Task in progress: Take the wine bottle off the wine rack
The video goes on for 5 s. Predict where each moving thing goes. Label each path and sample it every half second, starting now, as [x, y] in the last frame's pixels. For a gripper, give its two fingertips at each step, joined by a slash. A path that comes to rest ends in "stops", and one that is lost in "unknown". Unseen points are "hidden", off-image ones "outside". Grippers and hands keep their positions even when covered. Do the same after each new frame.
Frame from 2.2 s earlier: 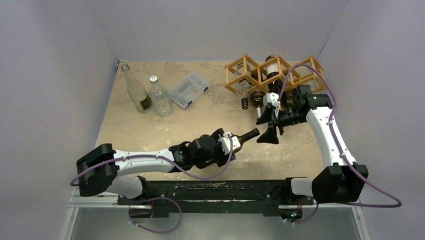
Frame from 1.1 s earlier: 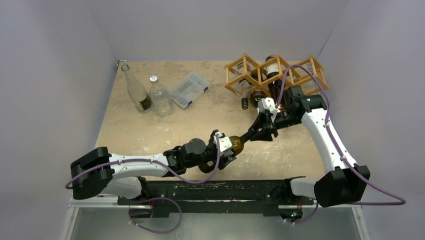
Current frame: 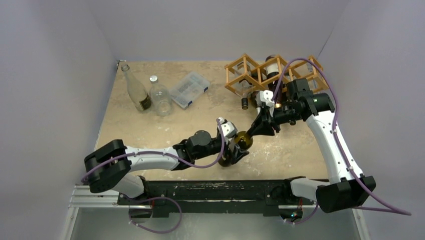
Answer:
dark green wine bottle: [237, 147] [242, 145] [245, 144] [244, 144] [244, 144] [244, 144] [243, 143] [238, 142] [220, 136] [197, 128] [175, 119]
robot's left gripper: [238, 136]/[249, 152] [231, 126]/[241, 142] [238, 125]/[245, 143] [247, 127]/[253, 139] [248, 125]/[254, 134] [252, 128]/[254, 131] [250, 128]/[252, 133] [245, 127]/[248, 132] [232, 124]/[235, 128] [208, 110]/[212, 113] [172, 100]/[177, 101]
robot's right gripper: [252, 132]/[252, 126] [252, 130]/[252, 123] [250, 130]/[250, 123] [247, 130]/[247, 124] [246, 129]/[246, 123] [246, 129]/[246, 122] [245, 135]/[244, 117] [253, 133]/[252, 112] [257, 134]/[259, 116] stops

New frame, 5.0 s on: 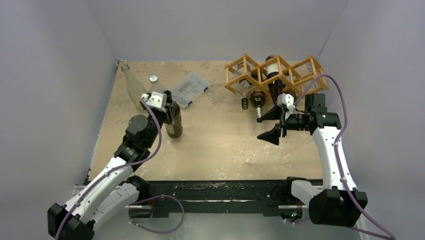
dark green wine bottle: [173, 119] [148, 119] [134, 116] stops
robot's left gripper: [169, 99]/[174, 101] [137, 100]/[142, 99] [120, 98]/[125, 97] [113, 96]/[126, 92] [106, 98]/[127, 90] [122, 105]/[141, 100] [158, 117]/[173, 119] [184, 132]/[198, 137] [206, 120]/[221, 120] [226, 105]/[241, 103] [233, 102]/[248, 99]
robot's right gripper: [257, 136]/[260, 119] [257, 136]/[260, 119] [257, 136]/[260, 119] [257, 136]/[260, 119] [257, 137]/[260, 119] [257, 136]/[260, 119] [259, 130]/[265, 114] [262, 121]/[271, 107] [264, 121]/[274, 107] [266, 118]/[278, 106] [267, 117]/[280, 105]

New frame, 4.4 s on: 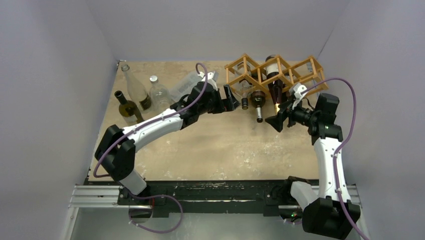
robot's left gripper: [224, 106]/[240, 104] [232, 102]/[247, 99] [236, 98]/[250, 96] [241, 98]/[252, 96] [242, 98]/[251, 96] [244, 99]/[251, 97] [244, 98]/[252, 96] [245, 98]/[251, 97] [245, 100]/[249, 99] [242, 102]/[246, 101] [239, 105]/[244, 104]

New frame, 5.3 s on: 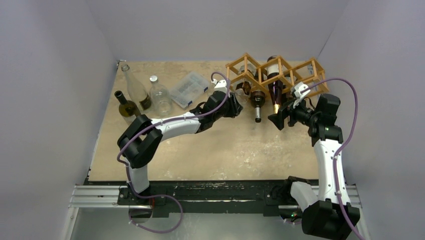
clear square bottle with brown label: [242, 91] [242, 93] [240, 96] [238, 97] stops
robot's left gripper: [238, 107]/[242, 107] [236, 109]/[241, 109] [234, 112]/[238, 112] [231, 112]/[236, 113] [231, 113]/[235, 113] [231, 113]/[235, 113] [232, 113]/[235, 113] [232, 114]/[236, 114] [232, 115]/[236, 114] [232, 115]/[236, 115] [232, 118]/[236, 118]
robot's right gripper: [269, 116]/[283, 105] [269, 117]/[283, 105] [269, 117]/[283, 105] [268, 117]/[282, 105] [267, 119]/[280, 106] [264, 121]/[273, 106] [255, 111]/[263, 95] [246, 96]/[257, 89] [237, 93]/[251, 96] [235, 93]/[249, 99] [234, 92]/[247, 99]

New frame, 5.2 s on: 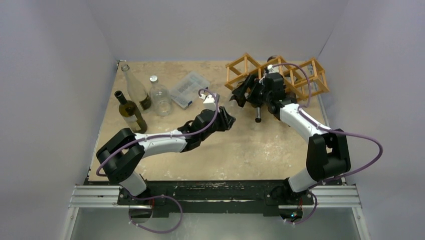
clear square bottle with brown label: [237, 101] [234, 104] [231, 108] [227, 112] [223, 115] [220, 119] [218, 122] [216, 124] [215, 127] [218, 132] [221, 137]
robot's left gripper: [231, 119]/[235, 119] [229, 123]/[233, 123] [224, 126]/[229, 127] [220, 133]/[224, 133] [218, 136]/[222, 136] [215, 139]/[219, 139] [212, 142]/[216, 141] [207, 143]/[211, 143] [204, 145]/[209, 146] [205, 147]/[210, 148] [208, 147]/[212, 148]
robot's right gripper: [233, 92]/[245, 98] [233, 96]/[243, 102] [227, 100]/[238, 105] [222, 108]/[234, 112] [219, 112]/[231, 115] [218, 116]/[230, 119] [216, 116]/[228, 117] [216, 118]/[226, 108] [227, 134]/[226, 112] [223, 142]/[218, 121] [220, 146]/[215, 126]

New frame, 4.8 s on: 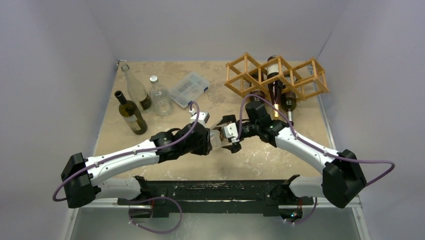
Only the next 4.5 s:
clear square bottle with brown label: [220, 137] [222, 138] [223, 138] [224, 137] [226, 137] [226, 136] [226, 136] [226, 135] [222, 135] [207, 132]
robot's left gripper: [207, 147]/[211, 148] [209, 148]/[213, 148] [209, 147]/[214, 148] [207, 143]/[219, 144] [204, 138]/[219, 141] [204, 140]/[213, 141] [204, 137]/[211, 136] [205, 135]/[210, 134] [203, 132]/[208, 132] [194, 125]/[199, 126]

